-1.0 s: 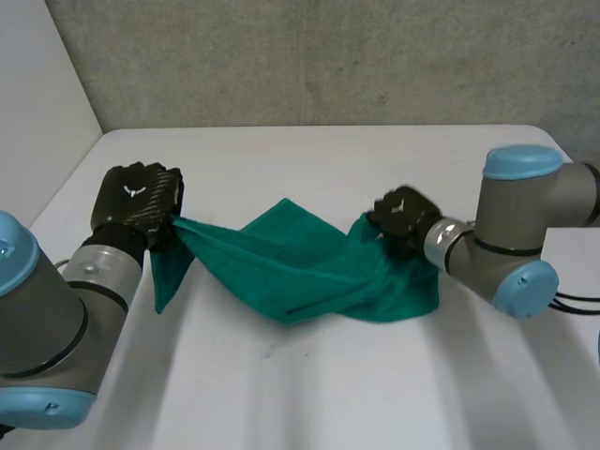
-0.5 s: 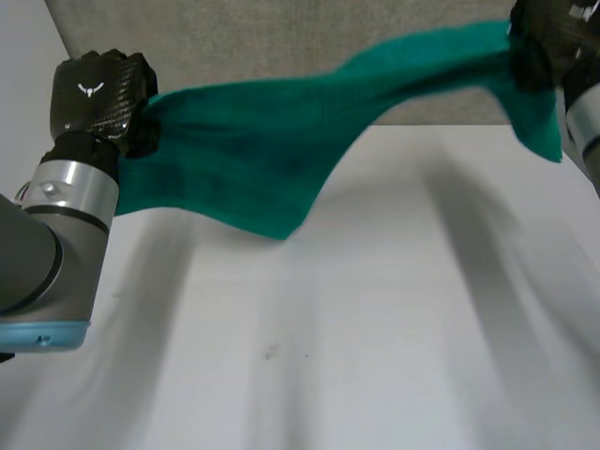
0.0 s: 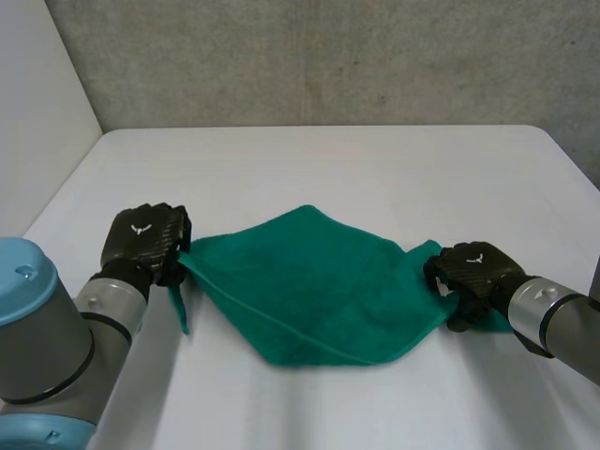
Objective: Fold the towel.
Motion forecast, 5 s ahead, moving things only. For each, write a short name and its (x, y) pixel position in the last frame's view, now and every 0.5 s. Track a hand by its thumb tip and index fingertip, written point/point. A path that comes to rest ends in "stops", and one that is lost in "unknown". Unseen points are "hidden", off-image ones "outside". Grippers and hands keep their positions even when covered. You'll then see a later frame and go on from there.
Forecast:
green towel: (323, 290) (328, 288) (330, 287) (331, 286) (332, 285) (327, 280) (322, 274) (317, 228) (308, 94) (304, 237) (300, 241)
left robot hand: (180, 268)/(185, 249) (177, 266)/(183, 247) (177, 267)/(182, 247) (176, 268)/(181, 247) (175, 265)/(180, 244) (172, 250)/(177, 229) (168, 235)/(173, 213) (153, 195)/(157, 173) (114, 121)/(117, 102) (159, 283)/(164, 258) (122, 307)/(131, 285)
right robot hand: (454, 323)/(437, 290) (449, 300)/(427, 259) (440, 281)/(418, 241) (432, 262)/(408, 223) (428, 245)/(404, 209) (443, 235)/(420, 206) (459, 225)/(437, 203) (475, 188)/(455, 170) (481, 116)/(469, 94) (457, 297)/(444, 276) (472, 298)/(459, 278)

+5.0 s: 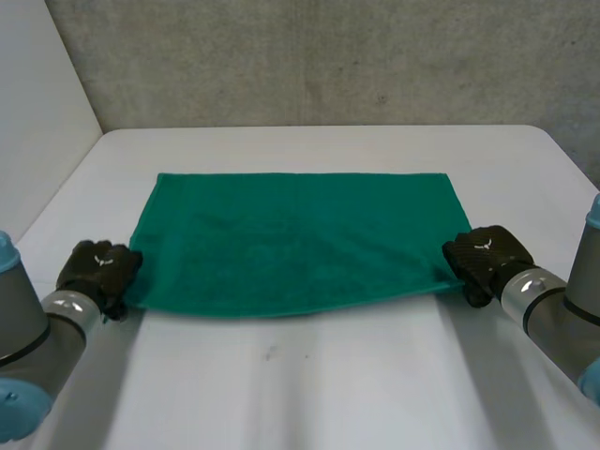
green towel: (300, 241) (325, 262) (342, 261) (347, 255) (347, 255) (402, 264) (349, 268) (337, 277) (345, 273) (309, 278) (312, 281)
left robot hand: (122, 307)/(131, 285) (147, 258)/(159, 237) (184, 220)/(203, 178) (204, 217)/(227, 150) (200, 259)/(217, 177) (194, 271)/(209, 187) (190, 266)/(205, 179) (294, 261)/(320, 172) (267, 297)/(279, 218) (253, 268)/(265, 182) (304, 268)/(313, 184)
right robot hand: (472, 298)/(459, 278) (490, 273)/(474, 255) (484, 235)/(470, 210) (494, 241)/(477, 191) (510, 291)/(497, 256) outside (292, 278)/(259, 251) (394, 300)/(366, 227) (459, 270)/(445, 244) (315, 284)/(289, 237) (350, 272)/(322, 198)

